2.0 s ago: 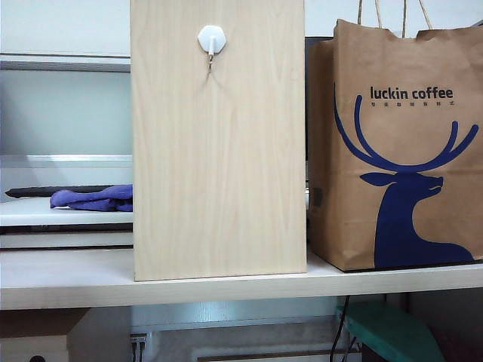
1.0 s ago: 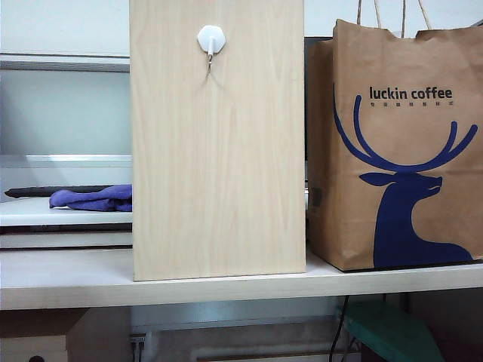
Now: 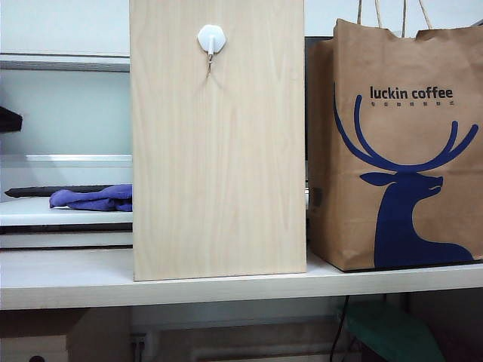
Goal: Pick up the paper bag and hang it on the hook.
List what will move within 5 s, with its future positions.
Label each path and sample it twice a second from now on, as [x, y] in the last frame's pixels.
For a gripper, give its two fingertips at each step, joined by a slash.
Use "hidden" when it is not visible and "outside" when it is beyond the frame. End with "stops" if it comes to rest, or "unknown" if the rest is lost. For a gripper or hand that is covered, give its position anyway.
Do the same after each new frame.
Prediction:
brown Luckin Coffee paper bag: [402, 146] [402, 146] [402, 146] [402, 146] [403, 149] [417, 124] [391, 127] [327, 166] [267, 198] [217, 215] [215, 244]
robot's right gripper: outside outside outside [367, 13]/[388, 19] [356, 29]/[372, 33] outside outside outside outside [192, 23]/[195, 25] [168, 70]/[171, 71]

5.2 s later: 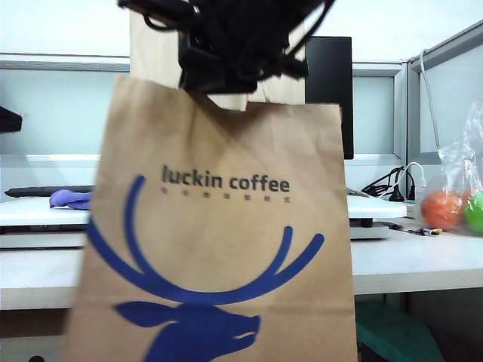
brown Luckin Coffee paper bag: [214, 256] [212, 274] [217, 289] [209, 290] stops
robot's left gripper: [28, 117]/[28, 117] [28, 117]/[28, 117] [28, 117]/[28, 117] [28, 117]/[28, 117] outside outside stops
robot's right gripper: [181, 88]/[184, 89] [169, 116]/[172, 117] [157, 144]/[193, 152] [206, 63]/[241, 75] outside outside outside outside outside outside outside

